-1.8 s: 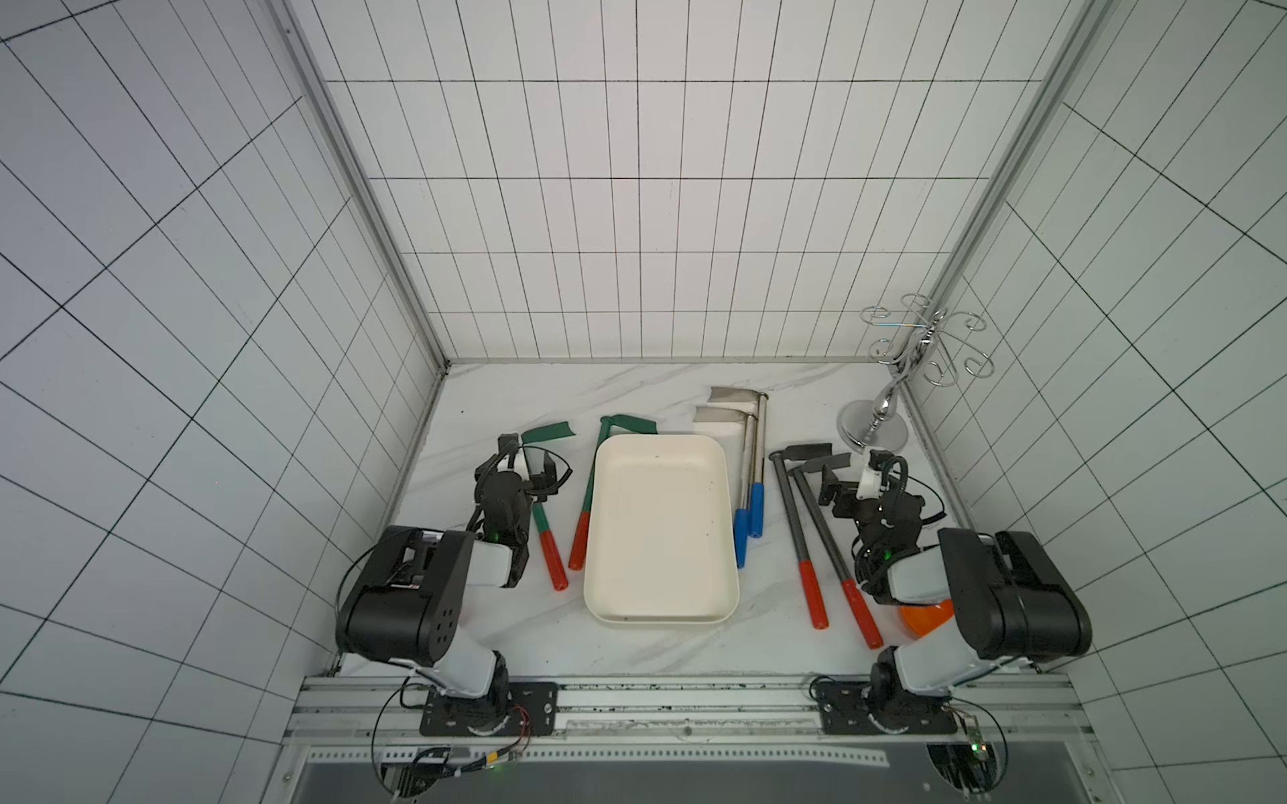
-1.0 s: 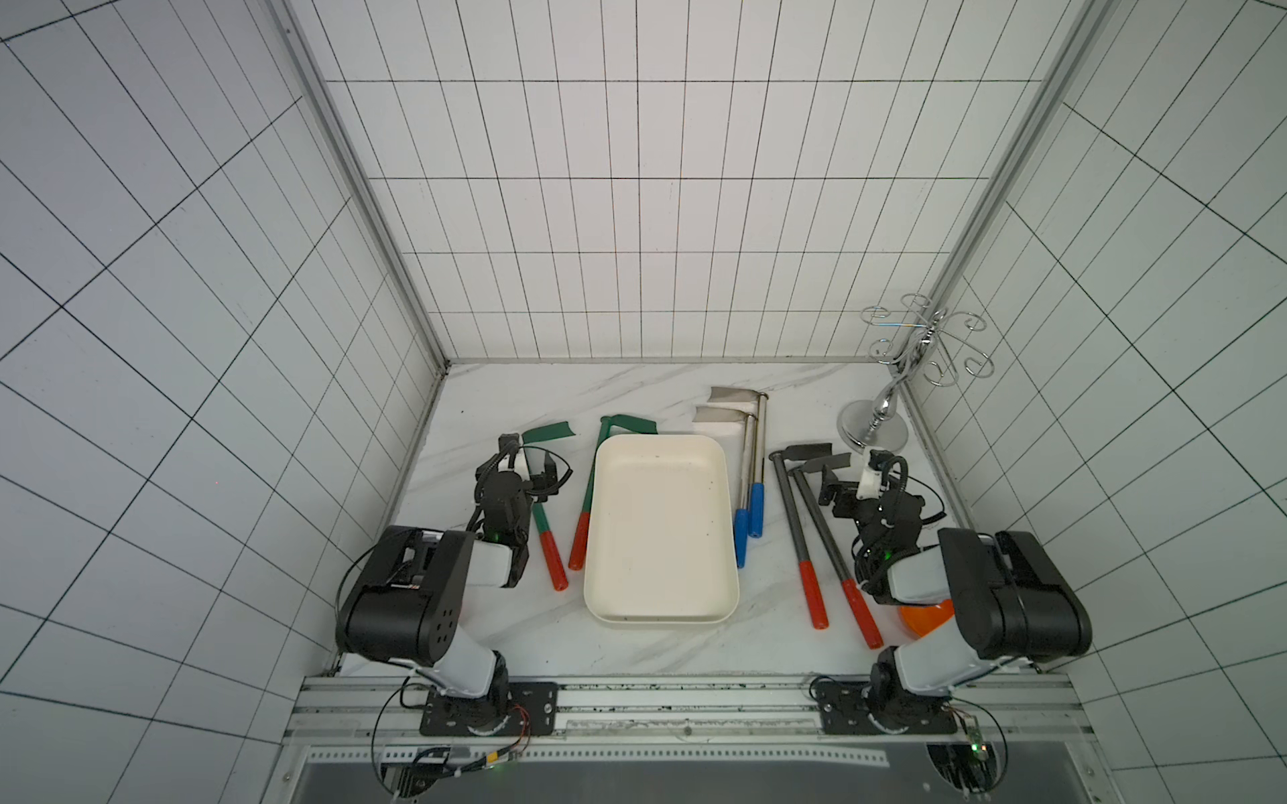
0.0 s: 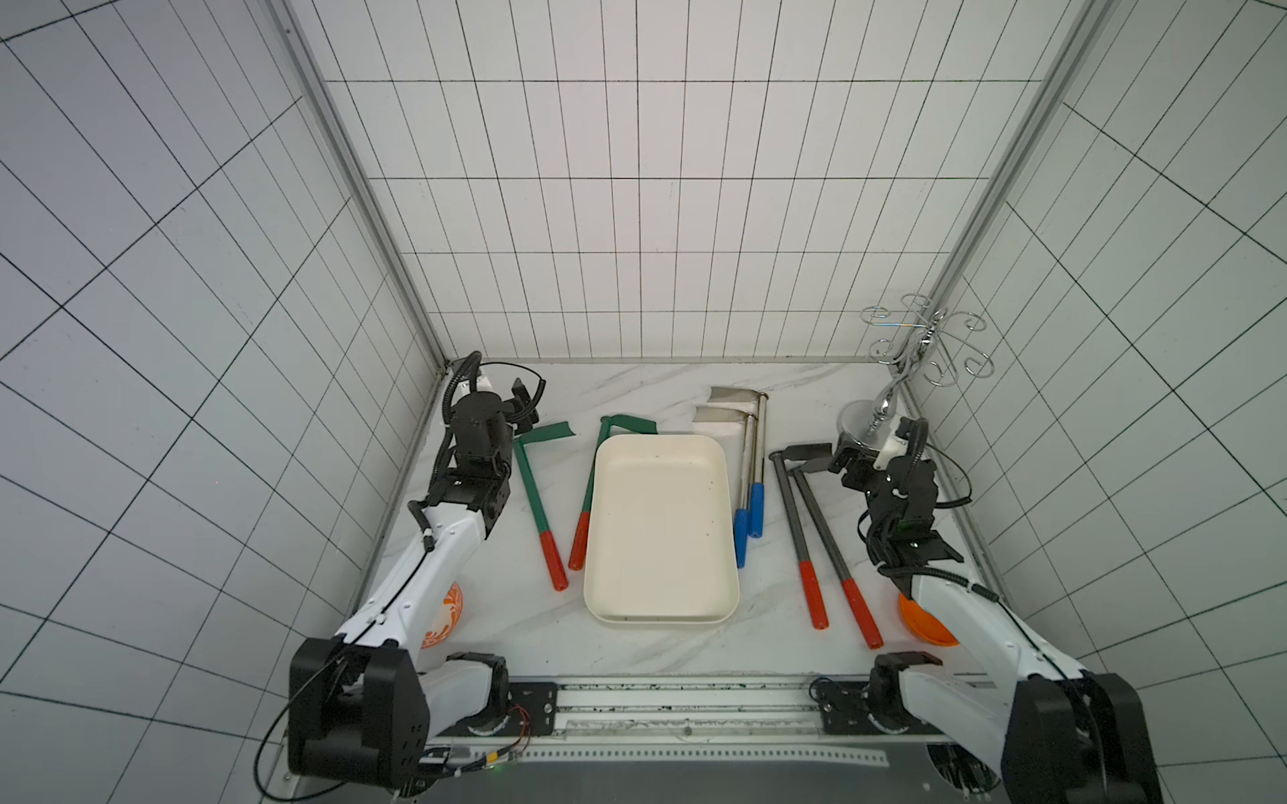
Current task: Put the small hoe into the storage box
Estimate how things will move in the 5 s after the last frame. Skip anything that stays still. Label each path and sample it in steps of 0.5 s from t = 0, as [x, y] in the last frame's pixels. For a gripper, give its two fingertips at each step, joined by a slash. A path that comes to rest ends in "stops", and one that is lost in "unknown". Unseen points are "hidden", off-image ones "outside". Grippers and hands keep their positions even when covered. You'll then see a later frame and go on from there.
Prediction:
dark hoe with red grip: [802, 531] [802, 531] [802, 531] [802, 531] [802, 531] [802, 531] [802, 531] [800, 529] [798, 526] [798, 519] [791, 497]
left gripper: [463, 382]/[521, 382] [515, 434]/[557, 434] [520, 450]/[558, 450] [525, 465]/[559, 467] [529, 477]/[559, 479] stops
right gripper: [839, 440]/[885, 438] [823, 446]/[861, 446] [811, 466]/[847, 466] [799, 486]/[834, 486] [787, 500]/[821, 500] [779, 498]/[812, 496] [774, 498]/[804, 496] [777, 498]/[798, 496] [778, 496]/[792, 494] [778, 491]/[792, 489] [772, 470]/[788, 468]

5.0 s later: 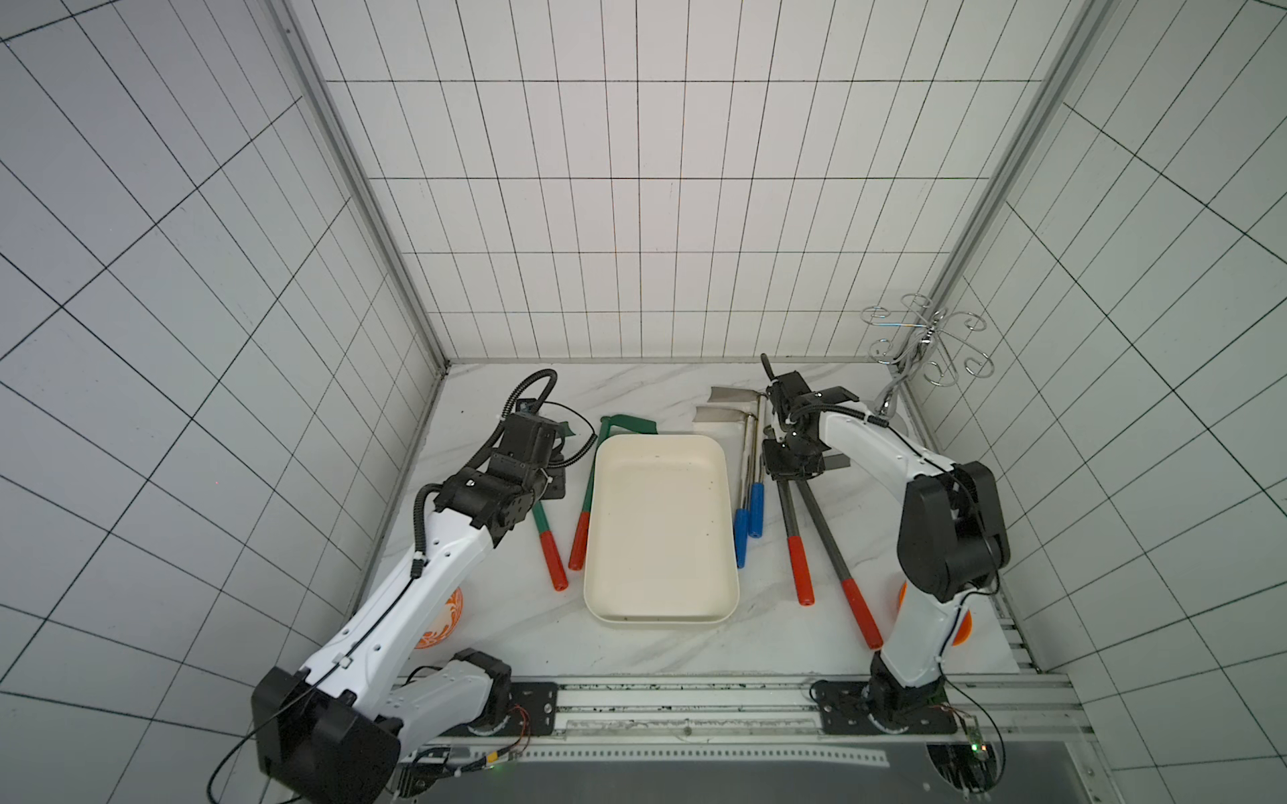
dark hoe with red grip: [794, 498] [750, 473] [696, 470] [661, 483] [642, 500] [631, 513] stops
right gripper: [774, 472]/[790, 470] [735, 435]/[752, 434] [684, 427]/[700, 427] [649, 438]/[665, 439] [632, 453]/[649, 455] [623, 466]/[640, 468] [623, 473]/[639, 475] [623, 486]/[639, 488] stops

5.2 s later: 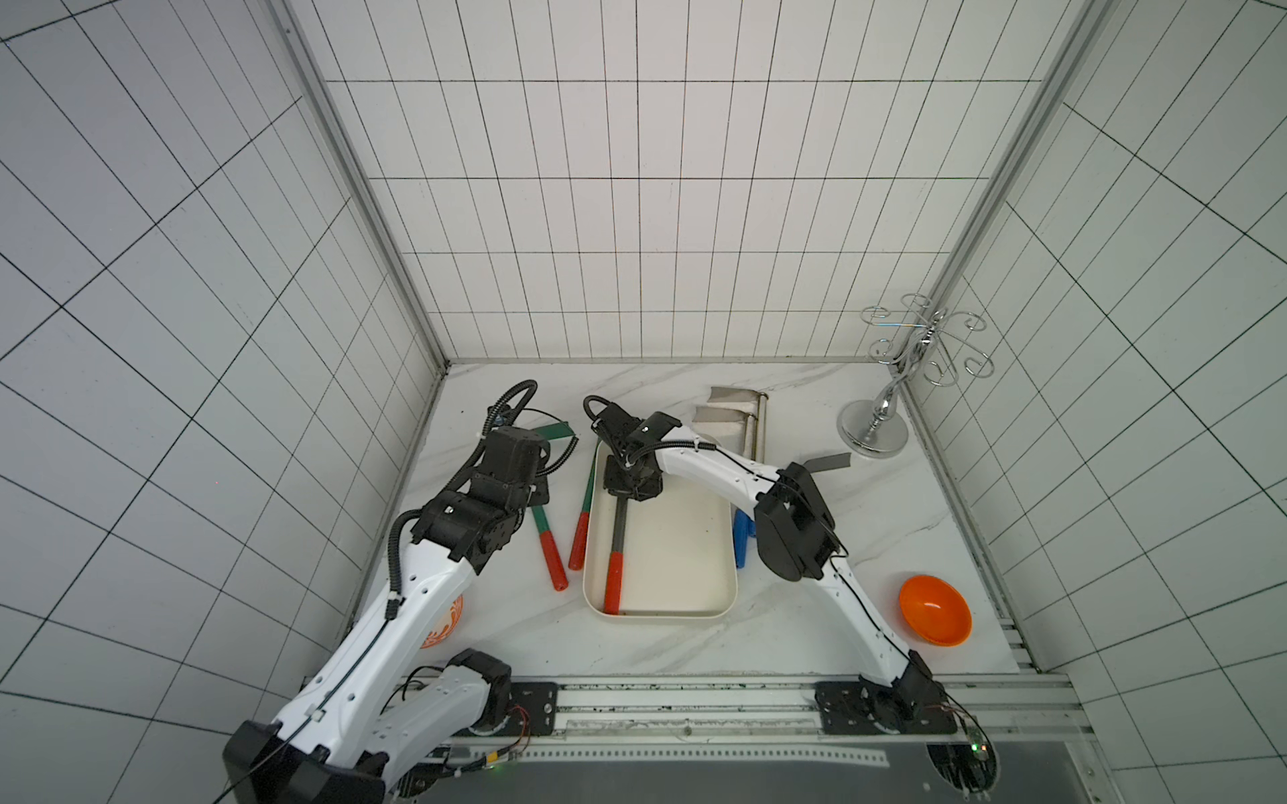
right gripper: [617, 492]/[631, 494] [609, 490]/[637, 494] [606, 490]/[641, 494] [607, 484]/[643, 488] [636, 439]/[673, 443] [707, 449]/[743, 451] [779, 498]/[813, 498] [800, 505]/[833, 503] [797, 508]/[832, 506] [793, 512]/[827, 509] [789, 516]/[821, 512]

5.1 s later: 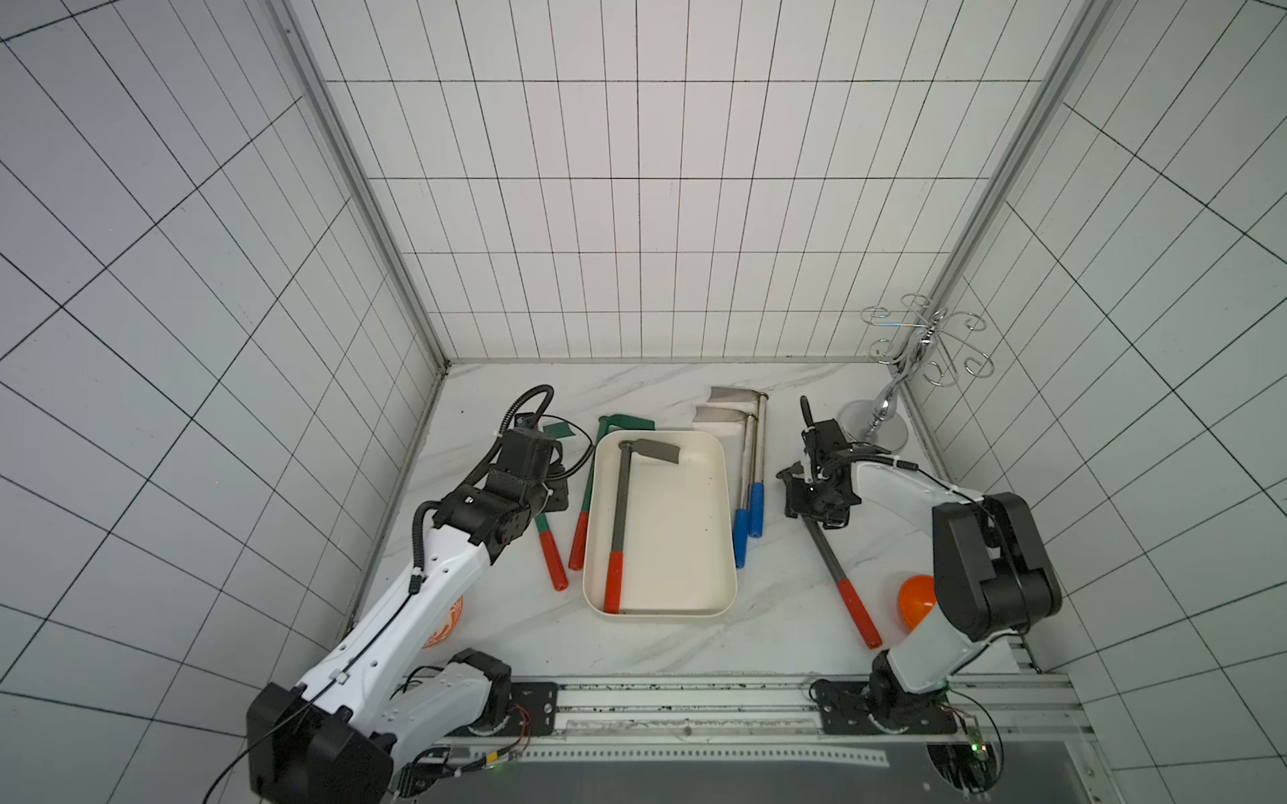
dark hoe with red grip: [829, 549] [823, 551] [817, 553] [811, 554] [808, 552] [806, 549] [799, 537] [764, 518] [699, 502] [666, 509] [651, 515]
right gripper: [788, 517]/[820, 513] [784, 519]/[812, 513] [789, 518]/[810, 514] [792, 515]/[810, 514] [792, 512]/[808, 512] [790, 509]/[806, 509] [787, 494]/[803, 494] [754, 474]/[770, 474] [692, 457]/[708, 457] [660, 463]/[676, 465] [646, 468]/[662, 470]

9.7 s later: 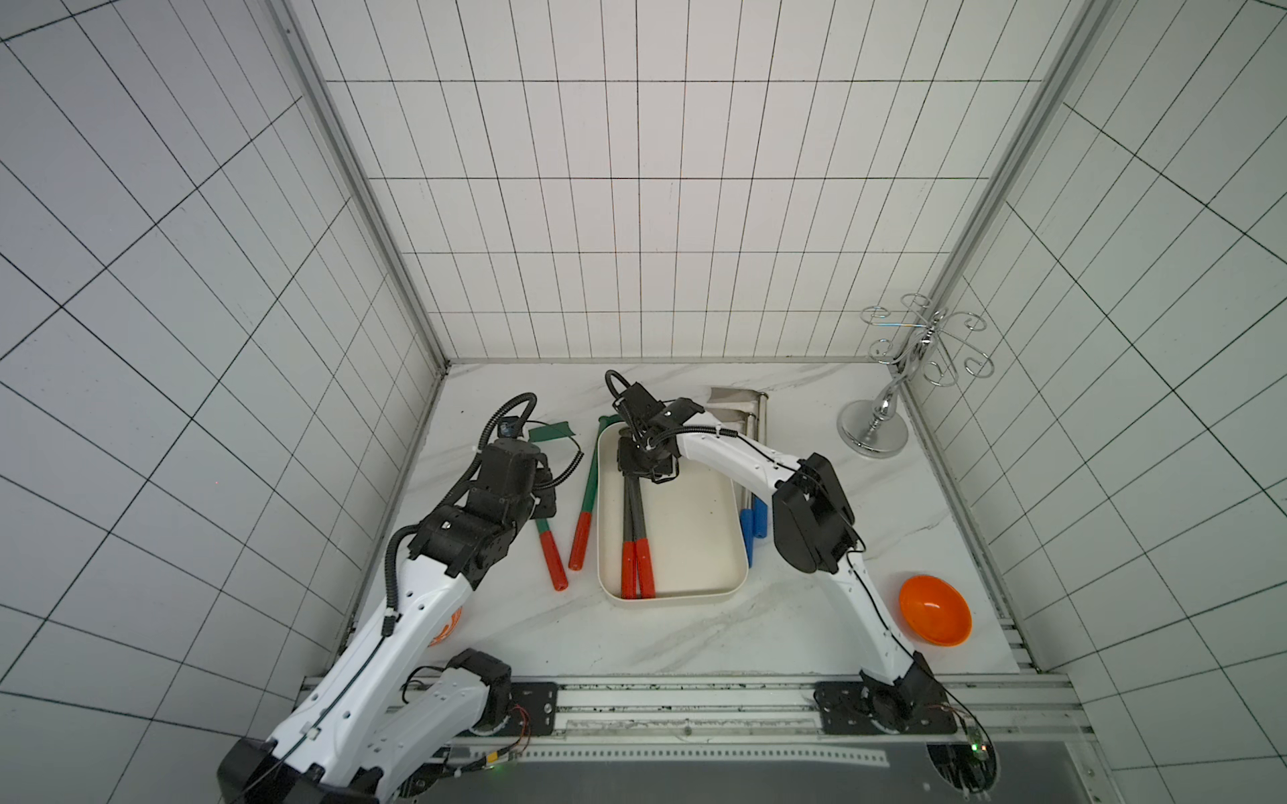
left gripper: [525, 498]/[553, 500] [525, 498]/[553, 500] [525, 498]/[553, 500] [525, 498]/[553, 500] [525, 498]/[553, 500] [525, 498]/[553, 500] [515, 493]/[545, 492] [504, 488]/[540, 480] stops
right gripper: [625, 470]/[641, 470] [621, 472]/[644, 472] [618, 472]/[647, 472] [625, 455]/[657, 456] [633, 444]/[666, 446] [666, 430]/[698, 434] [700, 453]/[733, 457] [725, 469]/[759, 473] [736, 475]/[770, 479] stops

